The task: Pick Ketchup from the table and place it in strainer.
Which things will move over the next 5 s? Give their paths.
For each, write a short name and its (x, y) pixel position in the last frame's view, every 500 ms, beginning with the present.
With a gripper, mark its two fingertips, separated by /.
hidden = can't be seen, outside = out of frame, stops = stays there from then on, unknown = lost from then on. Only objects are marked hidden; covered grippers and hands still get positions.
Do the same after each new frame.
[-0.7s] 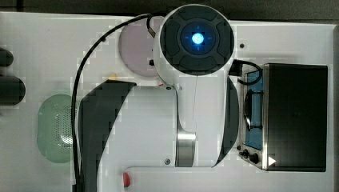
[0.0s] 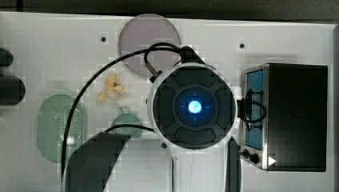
red ketchup bottle: hidden hidden hidden (165, 103) (167, 102) (168, 98) (170, 99) (162, 100) (124, 89) (87, 106) (57, 121)
gripper: (190, 116)/(165, 87) (188, 116)/(163, 101) (186, 116)/(160, 115) (182, 111)/(158, 114) (179, 115)/(158, 120) (177, 115)/(161, 118) (177, 113)/(162, 116) (179, 111)/(160, 115) (125, 103)/(102, 106) (72, 131)/(51, 133) (56, 140)/(37, 140)

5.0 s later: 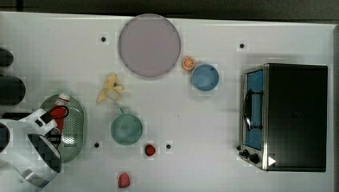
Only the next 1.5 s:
red ketchup bottle: (57, 121) (61, 125) (65, 128) hidden
gripper: (55, 139)/(36, 139) (69, 137)/(44, 134) (72, 127)/(45, 118) (94, 125)/(64, 105)

